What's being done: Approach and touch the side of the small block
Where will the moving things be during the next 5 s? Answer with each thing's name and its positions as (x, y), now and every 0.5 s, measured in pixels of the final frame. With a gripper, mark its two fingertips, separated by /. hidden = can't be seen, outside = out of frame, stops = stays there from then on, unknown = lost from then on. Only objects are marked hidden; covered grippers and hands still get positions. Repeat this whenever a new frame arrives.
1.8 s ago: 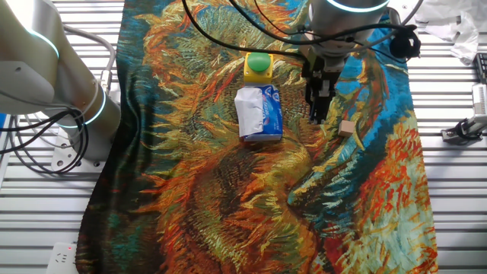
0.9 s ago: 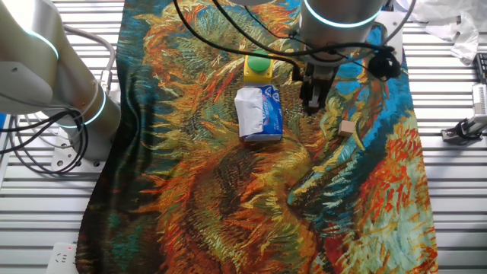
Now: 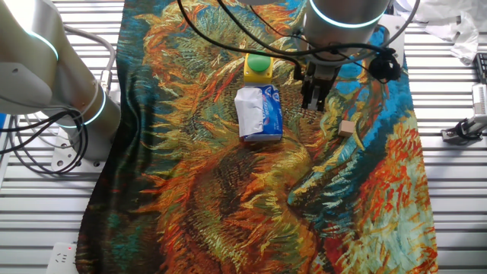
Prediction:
gripper: (308, 102)/(308, 102) (308, 102)/(308, 102) (308, 102)/(308, 102) (308, 102)/(308, 102) (307, 103)/(307, 103) (307, 103)/(307, 103) (307, 103)/(307, 103) (307, 103)/(307, 103) (307, 103)/(307, 103) (315, 98)/(315, 98) (348, 101)/(348, 101)

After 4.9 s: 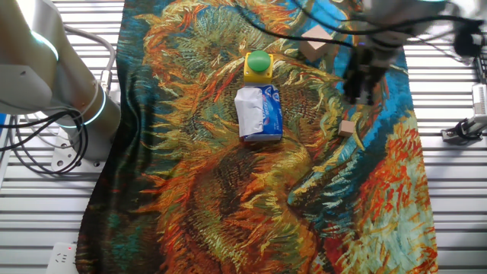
gripper: (344, 99)/(344, 99) (345, 107)/(345, 107) (336, 111)/(336, 111) (336, 111)/(336, 111) (335, 112)/(335, 112) (335, 111)/(335, 111) (334, 111)/(334, 111) (335, 111)/(335, 111) (336, 113)/(336, 113) (324, 129)/(324, 129) (319, 137)/(319, 137)

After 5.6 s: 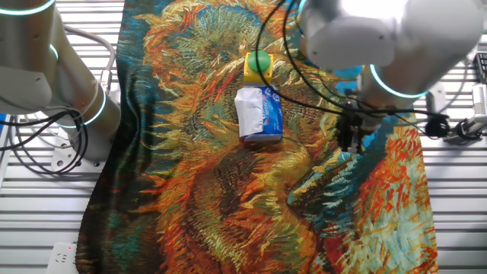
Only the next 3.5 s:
gripper: (339, 142)/(339, 142) (341, 146)/(341, 146) (343, 142)/(343, 142) (344, 136)/(344, 136) (347, 129)/(347, 129) (336, 133)/(336, 133) (325, 132)/(325, 132) (326, 132)/(326, 132)

